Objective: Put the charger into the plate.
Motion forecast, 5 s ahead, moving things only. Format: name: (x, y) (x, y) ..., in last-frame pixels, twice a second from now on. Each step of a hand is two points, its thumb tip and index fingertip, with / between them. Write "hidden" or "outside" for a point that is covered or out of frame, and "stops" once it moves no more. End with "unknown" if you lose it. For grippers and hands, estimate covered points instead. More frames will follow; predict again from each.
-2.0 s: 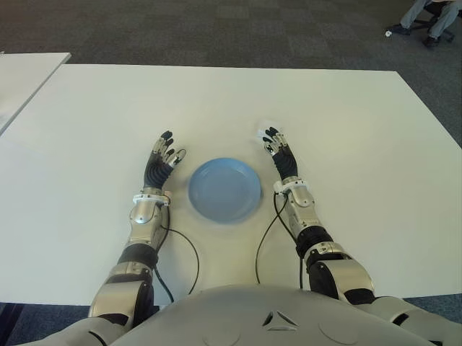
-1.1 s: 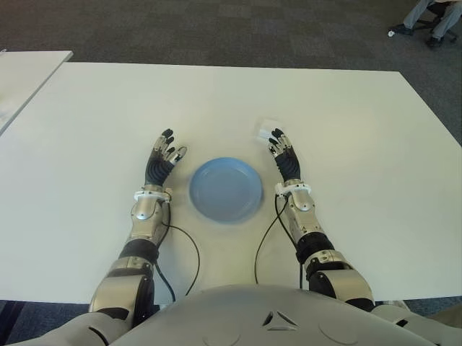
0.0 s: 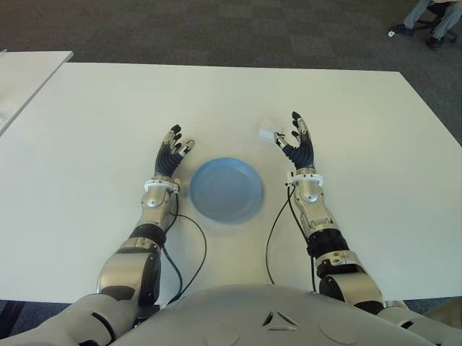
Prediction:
white charger: (270, 130) (270, 130) (270, 130) (270, 130) (270, 130) (270, 130) (270, 132) (276, 142) (288, 171) (305, 185) (317, 197)
right robot hand: (275, 133)/(294, 112) (273, 130)/(291, 106) (269, 127)/(285, 98) (264, 134)/(277, 102) (262, 143)/(270, 113) (263, 149)/(269, 123) (264, 141)/(271, 118) (269, 139)/(275, 115) (279, 158)/(283, 127) (298, 169)/(295, 133) (307, 179)/(298, 142)

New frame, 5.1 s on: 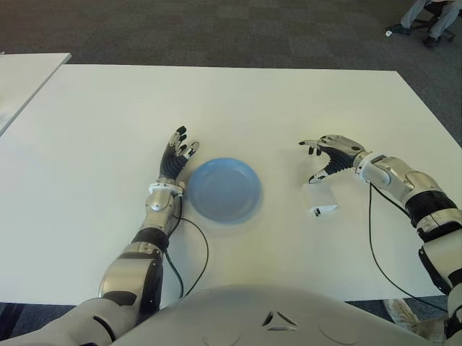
white charger: (320, 199) (320, 203) (320, 205) (323, 207) stops
left robot hand: (198, 143)/(183, 127) (198, 143)/(183, 127) (198, 143)/(183, 128) (200, 144)/(186, 128) (202, 144)/(189, 128) (204, 146)/(193, 129) stops
right robot hand: (309, 182)/(299, 143) (308, 186)/(299, 147) (309, 187)/(303, 147) (310, 188)/(309, 148) (308, 179)/(309, 140) (308, 181)/(305, 143) (311, 182)/(308, 146) (315, 185)/(311, 149) (325, 191)/(319, 159) (334, 197)/(326, 169) (334, 196)/(327, 169)

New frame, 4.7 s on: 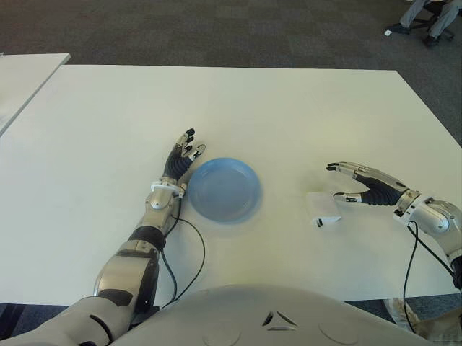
right robot hand: (334, 196)/(326, 168) (334, 197)/(329, 170) (330, 198)/(325, 172) (324, 200)/(318, 176) (320, 201)/(314, 177) (316, 202)/(310, 178) (315, 203)/(309, 179) (319, 206)/(312, 180) (326, 210)/(319, 183) (330, 212)/(324, 186) (332, 214)/(326, 187)

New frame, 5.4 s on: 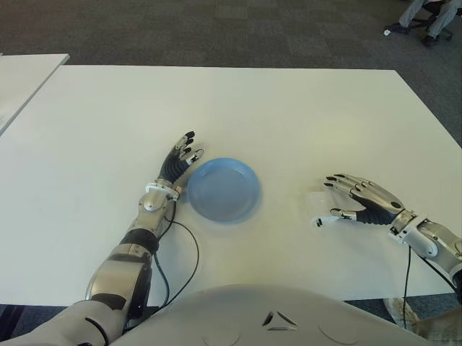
right robot hand: (330, 211)/(324, 184) (325, 210)/(318, 182) (320, 210)/(313, 180) (319, 208)/(312, 179) (320, 205)/(313, 176) (322, 202)/(316, 173) (323, 200)/(318, 170) (327, 201)/(321, 171) (328, 210)/(320, 179) (328, 216)/(320, 185) (326, 221)/(320, 190)

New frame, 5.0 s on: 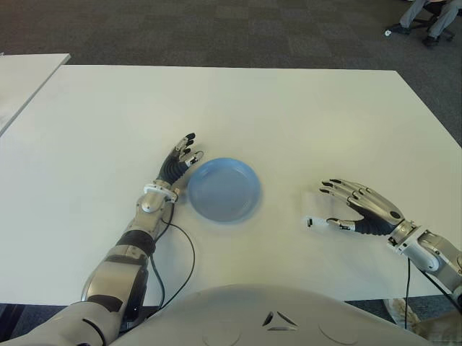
white charger: (318, 208) (317, 208) (316, 207) (315, 207) (315, 205) (315, 205) (316, 206) (322, 209) (330, 215) stops
right robot hand: (326, 221)/(320, 190) (321, 220)/(315, 188) (315, 219)/(310, 186) (310, 218)/(306, 184) (310, 217)/(305, 181) (310, 217)/(305, 180) (312, 218)/(306, 179) (318, 223)/(312, 182) (327, 228)/(321, 191) (333, 230)/(326, 193) (337, 232)/(330, 193)

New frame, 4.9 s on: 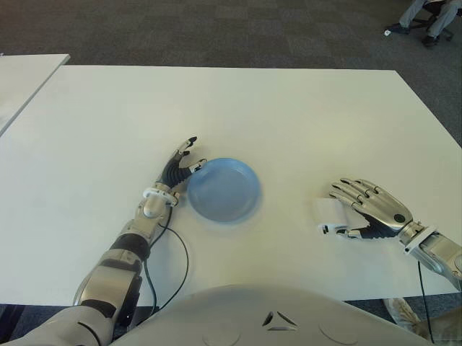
right robot hand: (336, 232)/(329, 194) (337, 231)/(330, 193) (336, 230)/(329, 193) (335, 227)/(327, 191) (334, 224)/(324, 188) (333, 220)/(323, 186) (331, 215)/(321, 183) (330, 215)/(320, 184) (329, 216)/(320, 186) stops

